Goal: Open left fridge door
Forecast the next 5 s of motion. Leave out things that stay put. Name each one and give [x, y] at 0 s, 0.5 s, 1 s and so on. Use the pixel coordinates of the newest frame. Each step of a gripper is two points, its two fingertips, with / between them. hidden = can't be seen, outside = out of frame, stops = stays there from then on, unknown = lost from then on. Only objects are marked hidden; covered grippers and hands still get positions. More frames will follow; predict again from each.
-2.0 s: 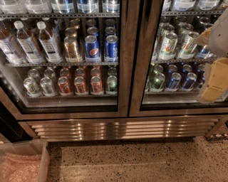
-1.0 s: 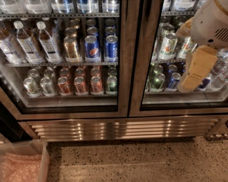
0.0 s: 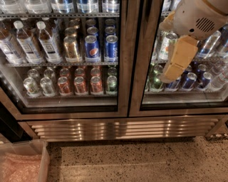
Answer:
robot gripper: [160, 27]/[164, 80] [154, 20]/[154, 69] [152, 18]/[151, 66] [147, 16]/[146, 64] [139, 12]/[138, 59] [137, 10]/[136, 57] [138, 11]/[136, 57] [139, 11]/[136, 54] [138, 9]/[131, 51] [135, 7]/[126, 49] [135, 6]/[126, 49]

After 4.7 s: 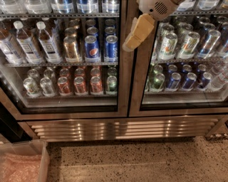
robot gripper: [135, 6]/[125, 49] [135, 6]/[126, 49] [135, 6]/[126, 49] [134, 8]/[125, 49] [133, 13]/[124, 40] [132, 18]/[125, 31] [131, 20]/[126, 27] [132, 19]/[126, 26] [133, 18]/[127, 25] [133, 19]/[127, 26] [133, 20]/[127, 27]

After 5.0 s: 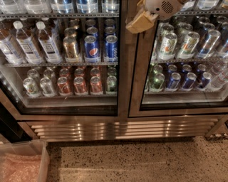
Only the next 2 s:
robot gripper: [133, 20]/[127, 27] [133, 20]/[127, 27] [140, 22]/[134, 29] [150, 24]/[145, 30] [160, 26]/[156, 32]

